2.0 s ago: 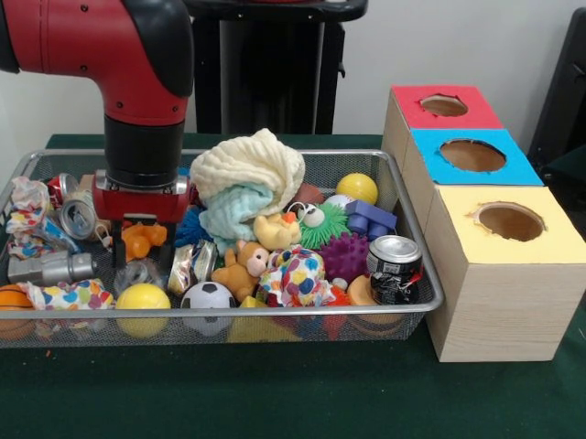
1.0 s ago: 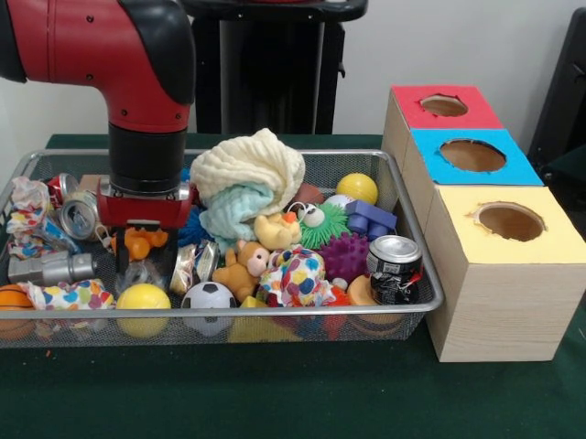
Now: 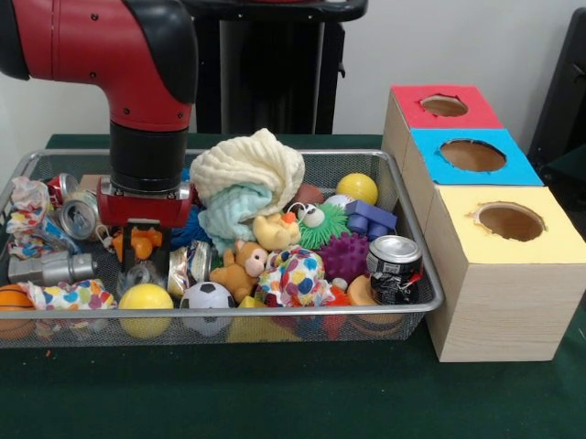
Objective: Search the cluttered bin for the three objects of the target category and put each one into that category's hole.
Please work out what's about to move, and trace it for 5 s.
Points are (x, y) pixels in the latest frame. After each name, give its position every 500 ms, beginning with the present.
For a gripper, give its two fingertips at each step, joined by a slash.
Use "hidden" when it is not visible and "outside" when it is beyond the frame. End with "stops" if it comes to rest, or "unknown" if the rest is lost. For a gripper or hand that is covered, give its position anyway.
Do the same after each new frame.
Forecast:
crushed clear plastic bottle: (141, 279) (136, 281) (136, 281) (134, 283) (128, 286) (124, 288) (121, 290) (121, 290) (121, 286) (122, 275) (127, 269)
gripper: (150, 276)/(132, 276) (158, 276)/(124, 276) (157, 276)/(123, 276) (157, 281)/(123, 281) (150, 285)/(116, 284) (142, 289)/(108, 288) (136, 291)/(108, 290) (136, 291)/(108, 290) (137, 288)/(109, 287) (131, 267)/(110, 265) (125, 244)/(125, 244)

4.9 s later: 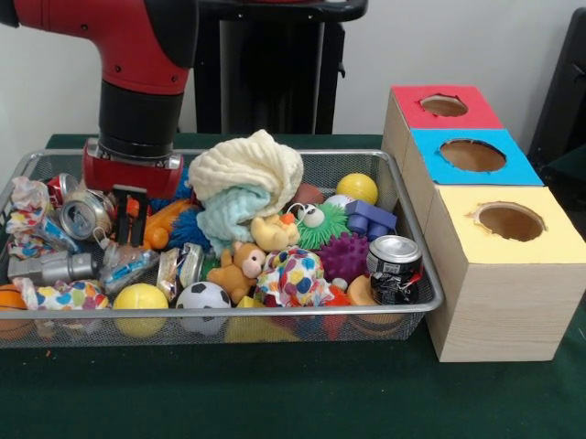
gripper: (123, 247)/(123, 247) (122, 241)/(122, 241) (124, 240)/(124, 240) (148, 243)/(112, 240) (148, 244)/(112, 240) (154, 247)/(119, 244) stops

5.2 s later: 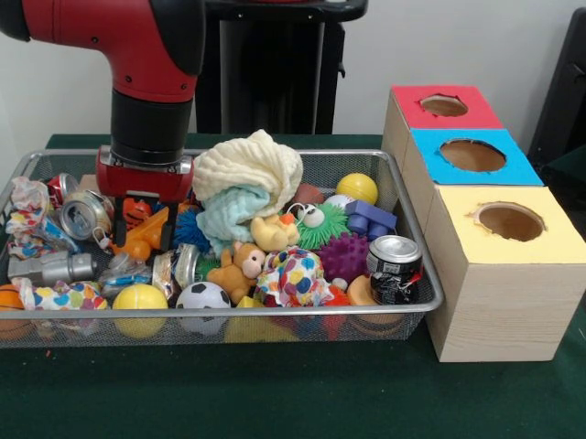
gripper: (156, 250)/(121, 247) (152, 251)/(117, 249) (148, 251)/(113, 249) (148, 252)/(113, 249) (152, 258)/(117, 256) (151, 265)/(117, 264) (143, 270)/(108, 268) (125, 272)/(122, 272) (123, 272)/(120, 271) (140, 274)/(105, 273) (141, 277)/(106, 276)

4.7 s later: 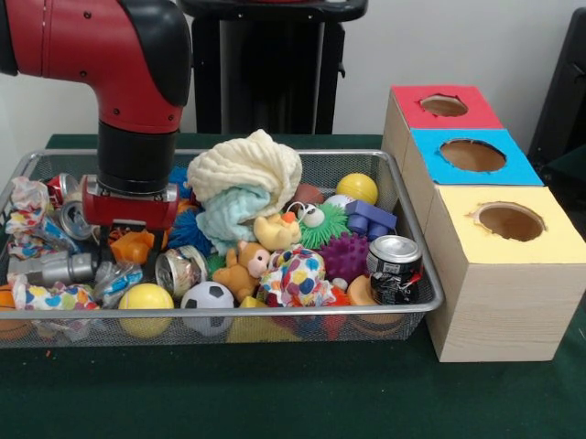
crushed gold can: (181, 271) (180, 271) (178, 269) (177, 269) (176, 269) (172, 268) (167, 270) stops
yellow tennis ball: (146, 310) (146, 310) (148, 309) (149, 309) (149, 308) (143, 308) (135, 310) stops
gripper: (141, 277)/(107, 276) (141, 277)/(106, 276) (124, 277)/(123, 277) (124, 277)/(124, 277) (122, 274)/(122, 274) (117, 258)/(117, 258) (116, 252)/(116, 252) (121, 248)/(121, 248) (142, 247)/(104, 244) (153, 254)/(117, 252) (138, 267)/(103, 264)

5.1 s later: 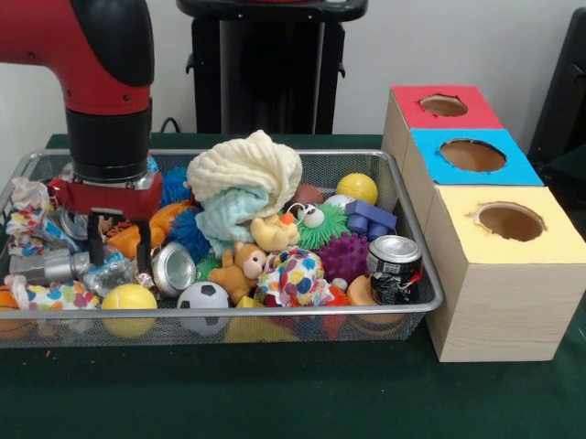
gripper: (132, 270)/(97, 267) (125, 272)/(91, 269) (124, 270)/(90, 266) (123, 261)/(87, 257) (120, 257)/(84, 252) (126, 261)/(92, 257) (131, 269)/(98, 265) (129, 269)/(96, 265) (121, 263)/(87, 258) (116, 251)/(80, 245) (110, 247)/(74, 241)

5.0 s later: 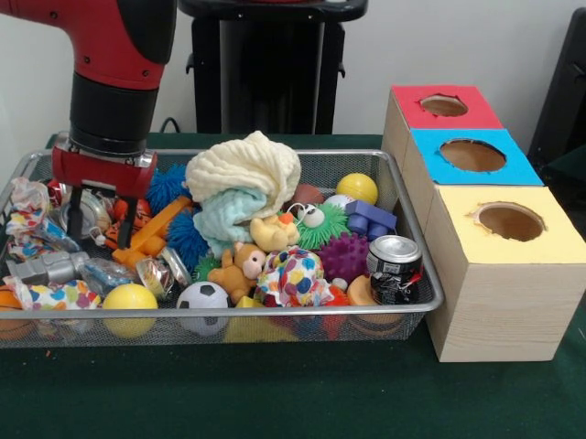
gripper: (112, 247)/(75, 241) (99, 253)/(62, 248) (111, 270)/(72, 269) (141, 287)/(101, 291) (159, 283)/(121, 291) (121, 277)/(84, 288) (71, 283)/(31, 297) (79, 282)/(39, 296) (122, 266)/(86, 283) (130, 267)/(96, 285) (130, 272)/(98, 289)

